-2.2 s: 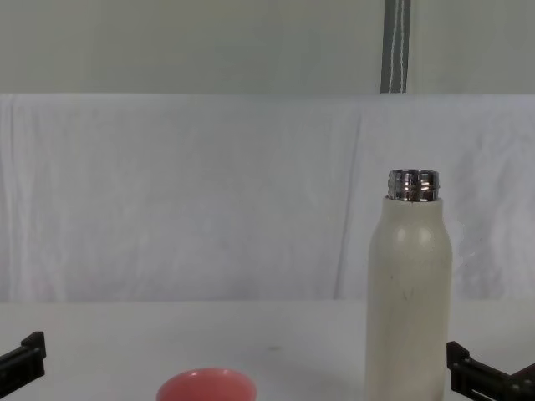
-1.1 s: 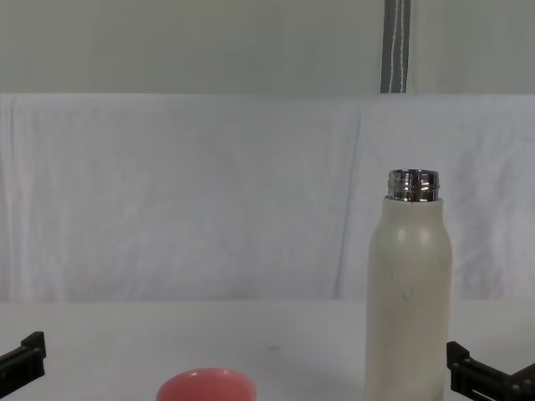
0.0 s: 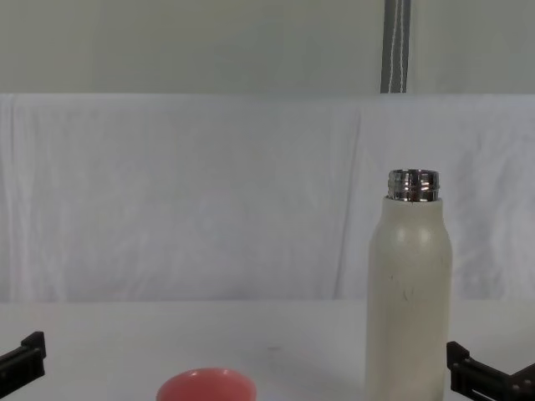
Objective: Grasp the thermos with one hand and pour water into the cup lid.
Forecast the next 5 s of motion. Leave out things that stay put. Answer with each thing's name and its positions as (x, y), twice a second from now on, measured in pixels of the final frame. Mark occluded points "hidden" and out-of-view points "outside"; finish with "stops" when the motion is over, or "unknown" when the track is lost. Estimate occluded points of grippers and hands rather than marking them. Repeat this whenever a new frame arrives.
robot's right gripper: (507, 352) (507, 352) (507, 352) (508, 352) (484, 352) (452, 349) (431, 339) (430, 339) (428, 336) (432, 340) (427, 333)

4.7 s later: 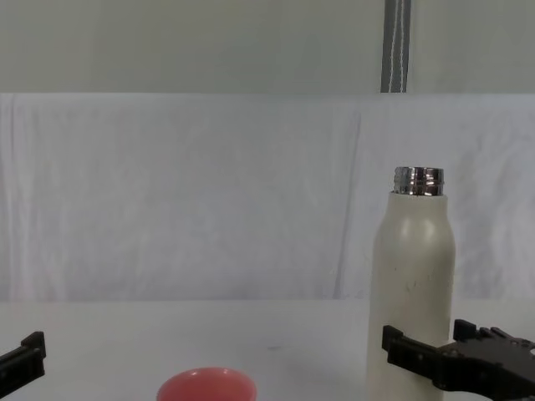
cream thermos bottle: (411, 302) (410, 301) (402, 301) (396, 301) (394, 301) (393, 300) (392, 300) (392, 299) (401, 283) (395, 275) (386, 271)
robot's right gripper: (430, 337) (424, 331) (408, 331) (398, 327) (390, 327) (388, 327) (389, 327) (389, 326) (399, 304) (410, 295) (403, 285)

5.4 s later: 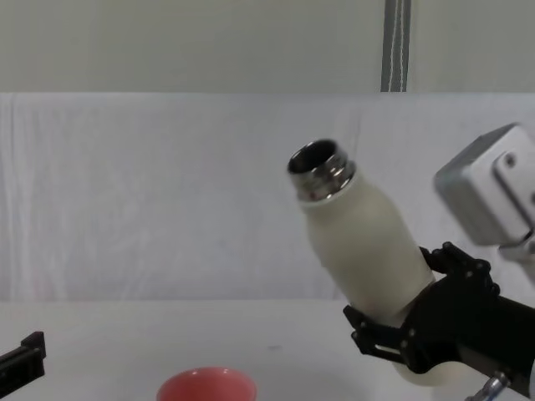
cream thermos bottle: (379, 267) (357, 297) (343, 318) (340, 322) (338, 325) (335, 320) (333, 315) stops
robot's right gripper: (390, 289) (376, 309) (371, 328) (369, 329) (369, 324) (365, 318) (362, 313) (363, 314) (361, 312) (363, 308) (364, 308)

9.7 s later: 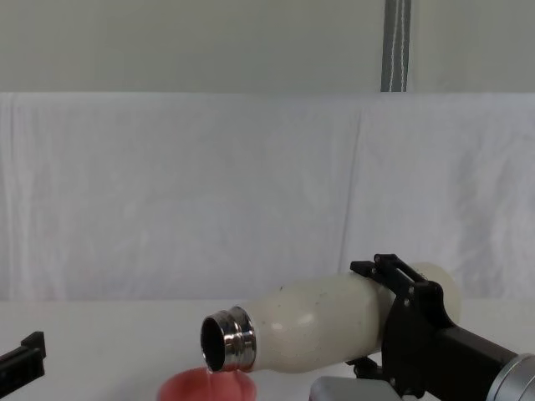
cream thermos bottle: (331, 319) (331, 319) (329, 318) (328, 318) (326, 319) (329, 322) (331, 323) (332, 321) (335, 310) (343, 295) (381, 265)
robot's right gripper: (360, 312) (360, 312) (360, 312) (358, 311) (356, 312) (358, 314) (361, 317) (360, 314) (364, 304) (369, 292) (398, 274)

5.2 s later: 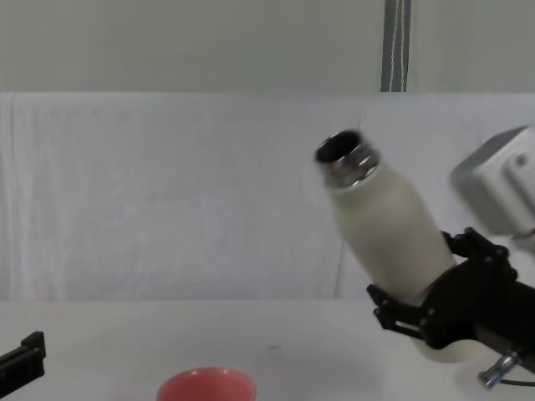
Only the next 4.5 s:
cream thermos bottle: (399, 251) (446, 254) (461, 273) (461, 284) (458, 290) (456, 288) (452, 286) (452, 294) stops
robot's right gripper: (417, 268) (452, 276) (462, 292) (454, 305) (456, 309) (454, 306) (450, 305) (449, 313) stops

